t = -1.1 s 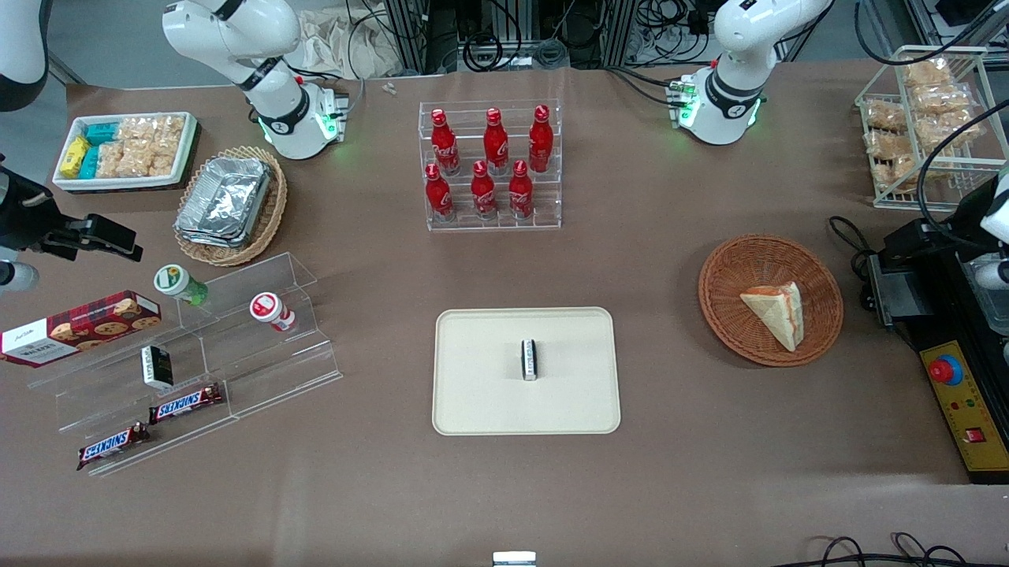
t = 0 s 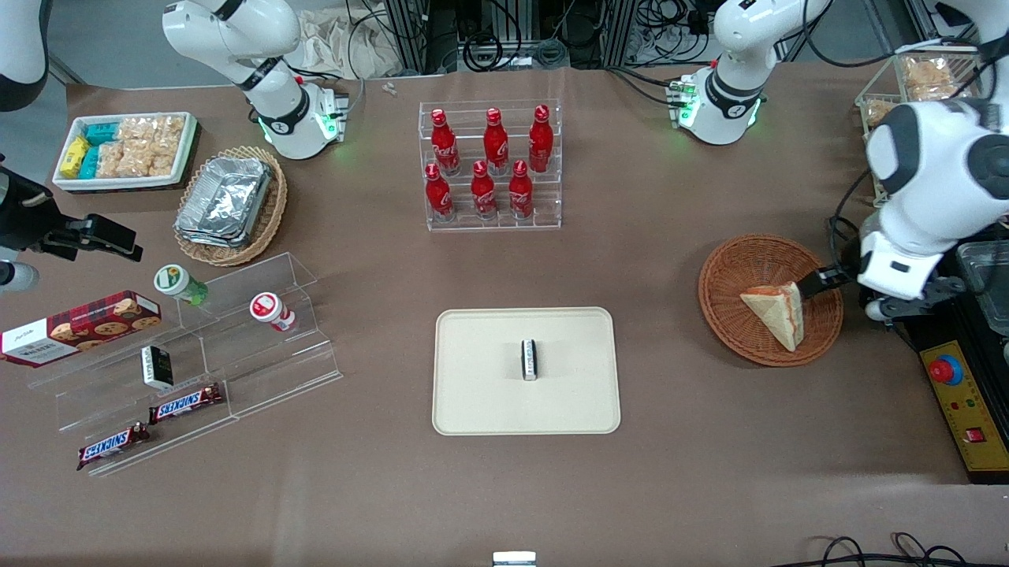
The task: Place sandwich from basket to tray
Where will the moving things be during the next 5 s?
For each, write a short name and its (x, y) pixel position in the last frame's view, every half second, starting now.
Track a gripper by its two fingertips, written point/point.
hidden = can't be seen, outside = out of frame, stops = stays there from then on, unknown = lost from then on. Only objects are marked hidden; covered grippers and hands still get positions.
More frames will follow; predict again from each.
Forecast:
wrapped triangular sandwich: (776, 313) (776, 313) (776, 313) (776, 313) (776, 313) (776, 313) (782, 313) (790, 299) (730, 302) (660, 321) (616, 342)
gripper: (807, 296)/(852, 280) (783, 303)/(819, 283) (767, 312)/(801, 292) (769, 310)/(802, 290) (766, 312)/(798, 291) (765, 315)/(789, 299) (776, 313)/(784, 308) (793, 290)/(802, 285) (722, 288)/(734, 286) (641, 304)/(652, 305) (617, 326)/(625, 326)

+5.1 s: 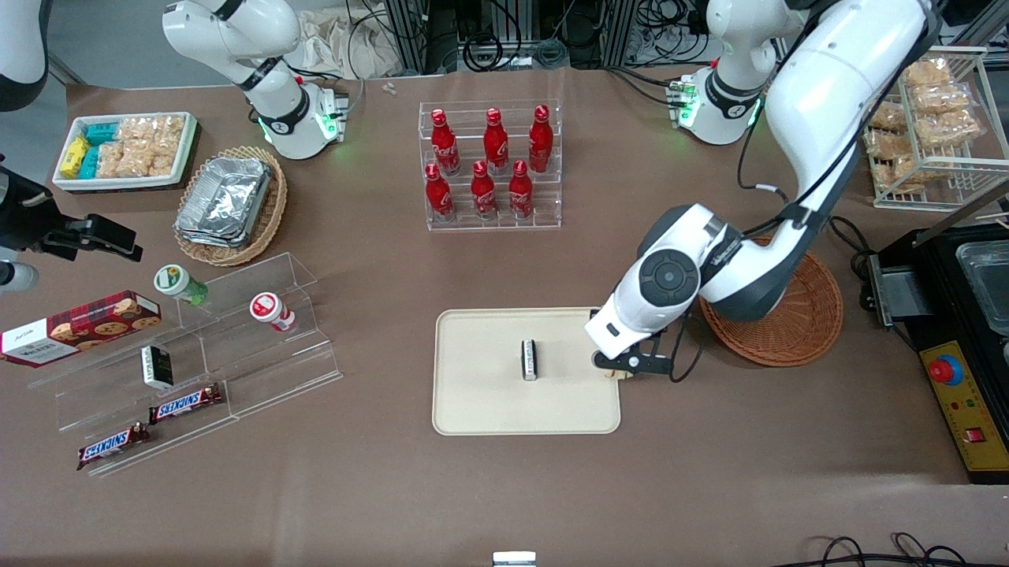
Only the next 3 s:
wrapped triangular sandwich: (610, 345) (591, 369) stops
gripper: (615, 331)/(623, 331) (590, 357)/(598, 359) (581, 367)/(602, 370) (592, 350)/(638, 349) (674, 321)/(726, 307) (743, 291)/(797, 284) (852, 249)/(918, 243)

